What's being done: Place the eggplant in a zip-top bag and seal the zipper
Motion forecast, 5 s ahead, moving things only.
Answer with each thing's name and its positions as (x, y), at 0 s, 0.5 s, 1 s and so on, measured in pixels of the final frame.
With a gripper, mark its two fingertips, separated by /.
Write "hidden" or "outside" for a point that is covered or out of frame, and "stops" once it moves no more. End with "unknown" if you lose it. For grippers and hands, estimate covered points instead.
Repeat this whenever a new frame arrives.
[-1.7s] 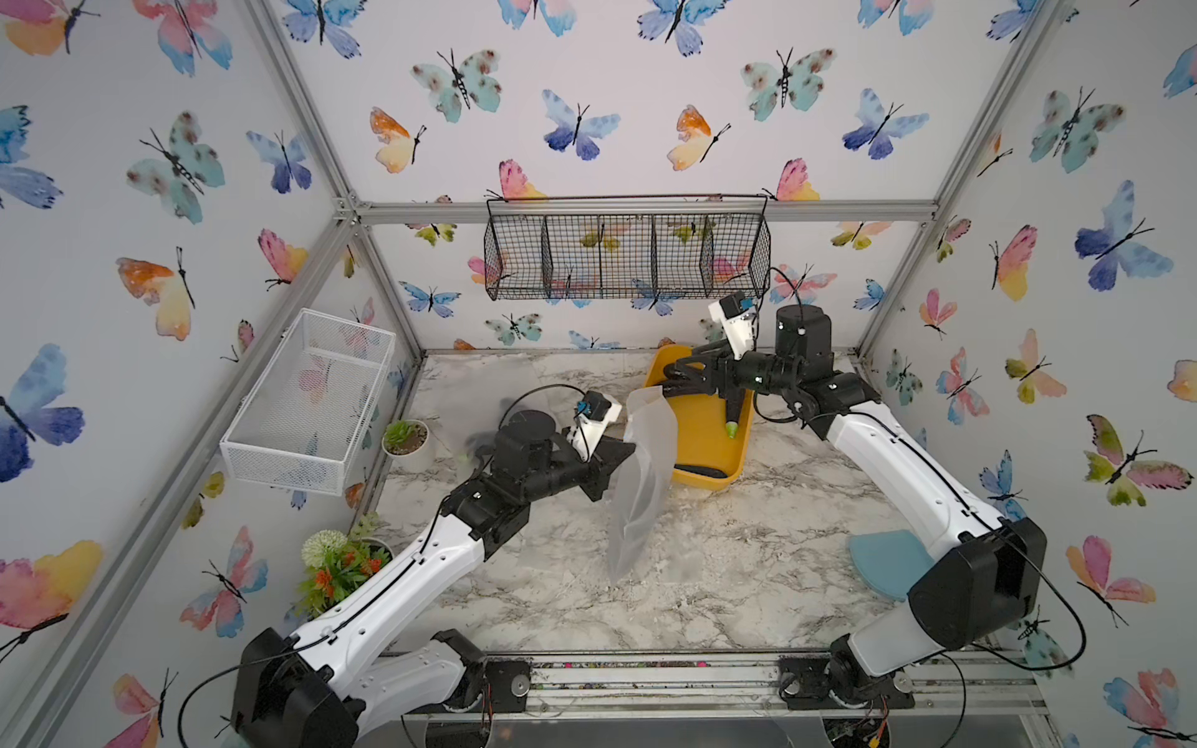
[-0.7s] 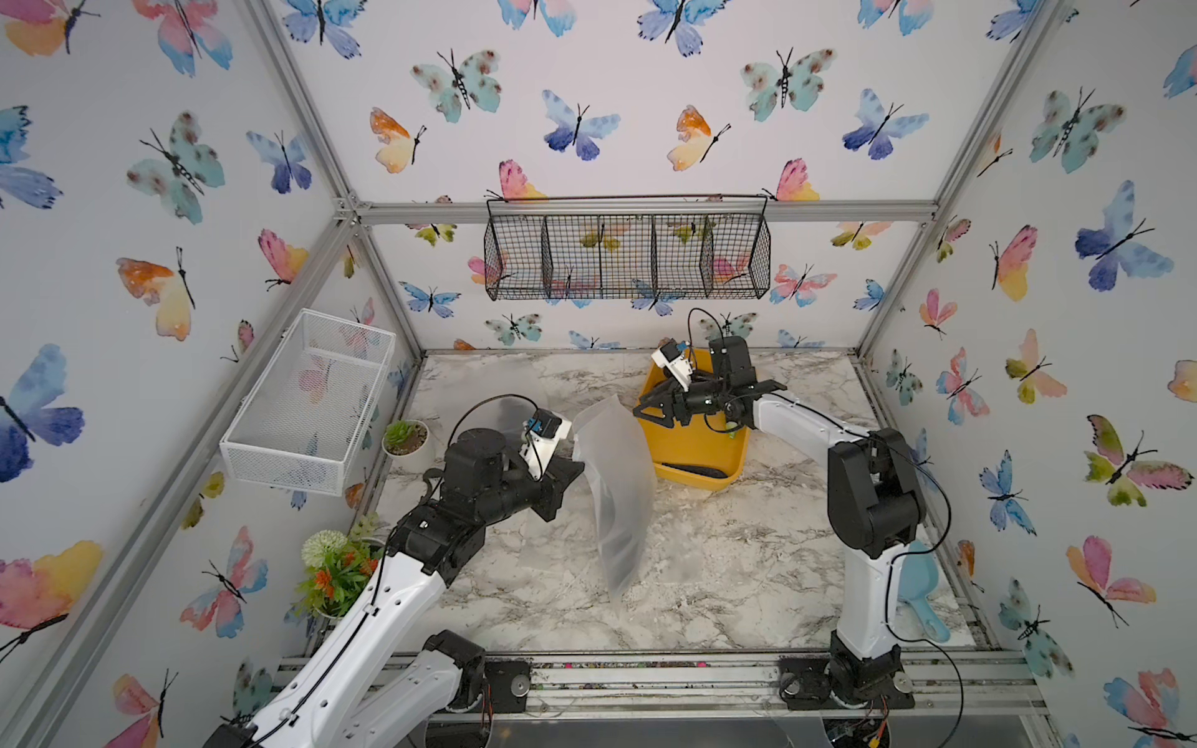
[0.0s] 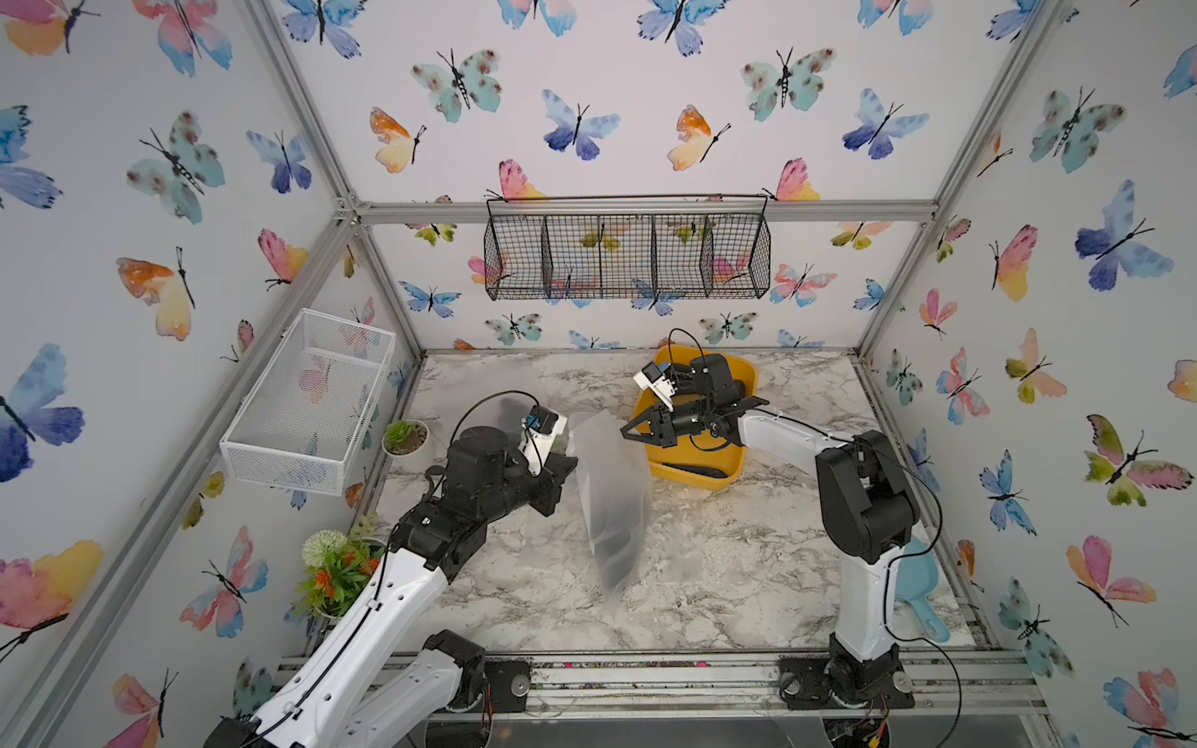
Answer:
translucent zip-top bag with eggplants: (612, 496) (616, 469) (620, 462) (624, 475) (627, 475) (632, 477) stops
robot's left gripper: (574, 460)/(574, 461) (572, 439)/(574, 440) (585, 441)/(586, 442) (592, 456)/(592, 457) (595, 459)/(596, 460) (593, 459)/(594, 460) (592, 460)/(593, 460) (582, 447)/(597, 463) (586, 437)/(603, 455) (577, 425)/(594, 440) (594, 436)/(595, 437)
robot's right gripper: (621, 433)/(621, 432) (664, 409)/(668, 407) (657, 392)/(668, 375) (611, 442)/(611, 412) (602, 446)/(600, 421) (605, 447)/(602, 425) (603, 443)/(602, 439) stops

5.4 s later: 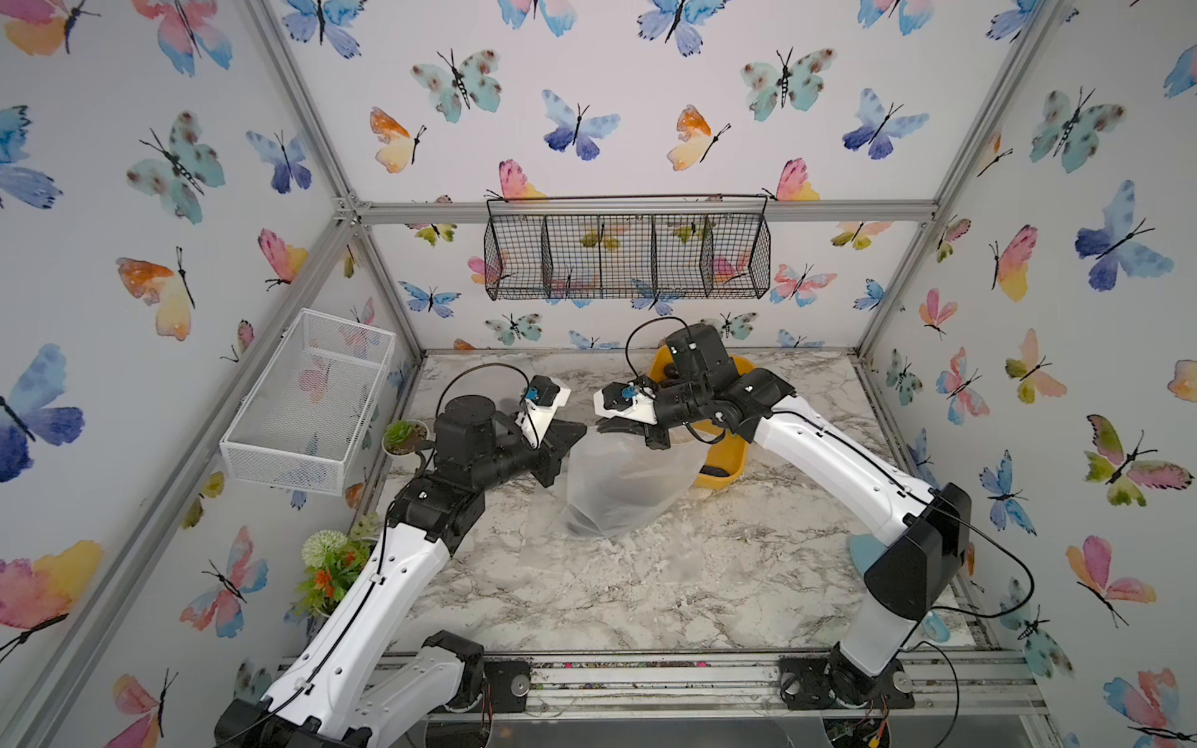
translucent zip-top bag with eggplants: (632, 475) (622, 465) (609, 453) (603, 451) (623, 473) (625, 473) (625, 473) (620, 471) (615, 467) (603, 453) (557, 398)
robot's left gripper: (581, 426)/(582, 427) (557, 407)/(558, 408) (542, 401)/(543, 401) (551, 404)/(552, 405) (600, 443)/(601, 444) (596, 450)/(597, 451) (593, 449)/(594, 451) (585, 441)/(586, 442) (561, 421)/(563, 422) (559, 407)/(560, 408) (501, 321)/(502, 321)
robot's right gripper: (601, 428)/(601, 425) (622, 407)/(622, 405) (668, 393)/(669, 392) (671, 380)/(677, 362) (669, 412)/(670, 386) (669, 433)/(667, 409) (668, 426)/(667, 410) (671, 419)/(671, 414) (682, 414)/(682, 410) (683, 391)/(693, 367) (691, 345)/(713, 327)

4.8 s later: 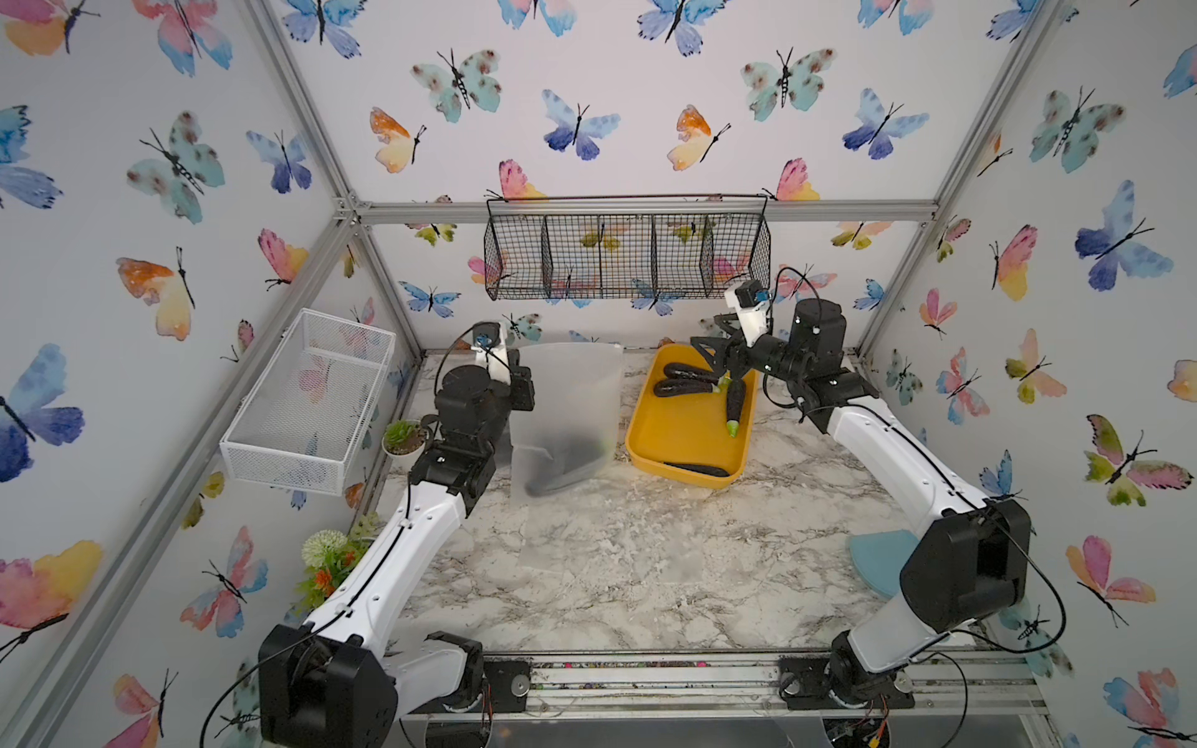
translucent zip-top bag with eggplants: (565, 413) (544, 376) (533, 389) (542, 385) (557, 383) (593, 387) stops
robot's left gripper: (513, 352)/(515, 352) (494, 344)/(519, 343) (563, 372)/(593, 376) (561, 395)/(583, 402) (582, 400)/(583, 400) (620, 376)/(639, 377) (587, 415)/(618, 414) (555, 528)/(585, 524) (524, 514)/(544, 507) (532, 512)/(542, 509) (554, 497)/(555, 497)
robot's right gripper: (691, 341)/(713, 321) (690, 351)/(712, 334) (686, 371)/(706, 354) (683, 376)/(702, 359) (682, 378)/(702, 362) (685, 384)/(705, 368) (703, 422)/(725, 416) (691, 491)/(712, 487) (652, 490)/(672, 483) (645, 490)/(664, 483) (618, 479)/(636, 471)

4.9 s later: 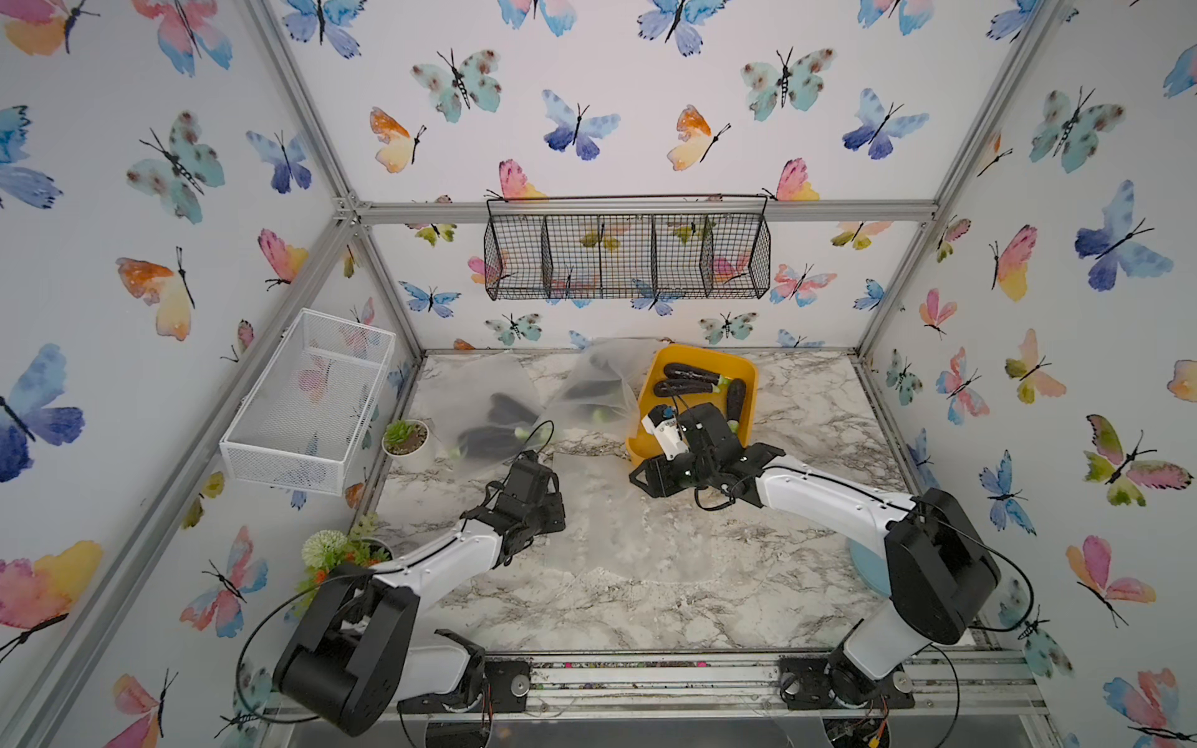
empty translucent zip-top bag: (621, 524) (634, 529) (642, 532) (643, 533) (644, 533) (647, 535) (647, 535) (647, 535) (643, 535) stops
robot's left gripper: (551, 509)/(552, 508) (562, 501)/(563, 500) (575, 501)/(576, 501) (576, 502)/(577, 502) (576, 502)/(577, 502) (570, 503)/(582, 503) (562, 496)/(585, 493) (558, 508)/(580, 503) (563, 511)/(574, 509) (562, 525)/(570, 523) (560, 526)/(568, 524)
robot's right gripper: (629, 480)/(647, 472) (585, 469)/(601, 466) (571, 471)/(584, 471) (574, 475)/(585, 475) (578, 482)/(585, 482) (583, 489)/(584, 489) (584, 491)/(585, 491) (574, 489)/(574, 489) (572, 489)/(573, 489) (559, 481)/(568, 480) (561, 485)/(571, 485)

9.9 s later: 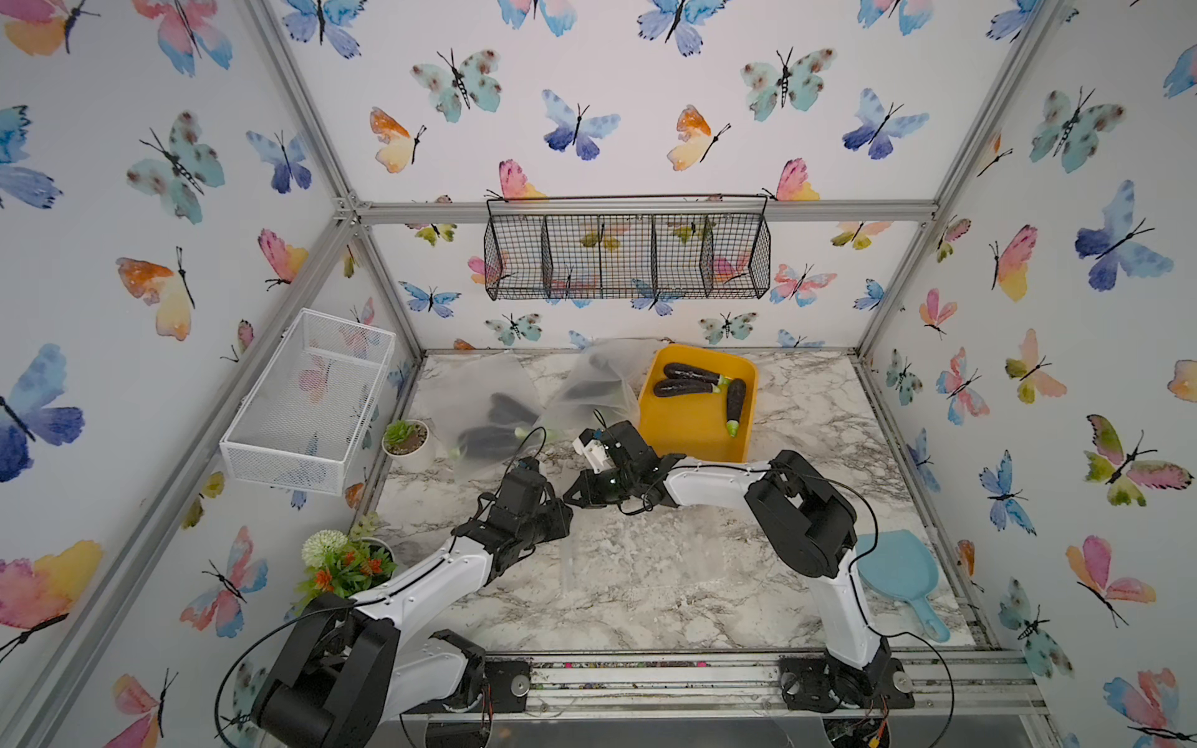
empty translucent zip-top bag: (640, 535) (625, 533) (585, 522) (523, 514) (529, 518) (545, 515) (546, 518) (539, 524) stops
dark eggplant with green stem: (735, 402) (735, 402) (735, 402) (735, 402) (735, 402) (735, 402) (735, 404) (736, 405) (738, 406) (742, 409) (688, 450)
robot's left gripper: (559, 516)/(572, 513) (549, 523)/(563, 520) (546, 476)/(547, 476) (544, 423)/(545, 423) (582, 469)/(583, 469) (611, 478)/(612, 478) (617, 479)/(618, 479) (606, 490)/(607, 490) (607, 490)/(609, 490) (609, 489)/(610, 489) (611, 503)/(612, 503)
robot's right gripper: (563, 500)/(564, 500) (563, 498)/(564, 498) (544, 474)/(545, 473) (528, 433)/(529, 433) (602, 466)/(604, 466) (643, 410)/(657, 410) (698, 407)/(720, 409) (714, 404)/(738, 407) (728, 405)/(751, 410) (734, 413)/(746, 417) (712, 409)/(724, 411)

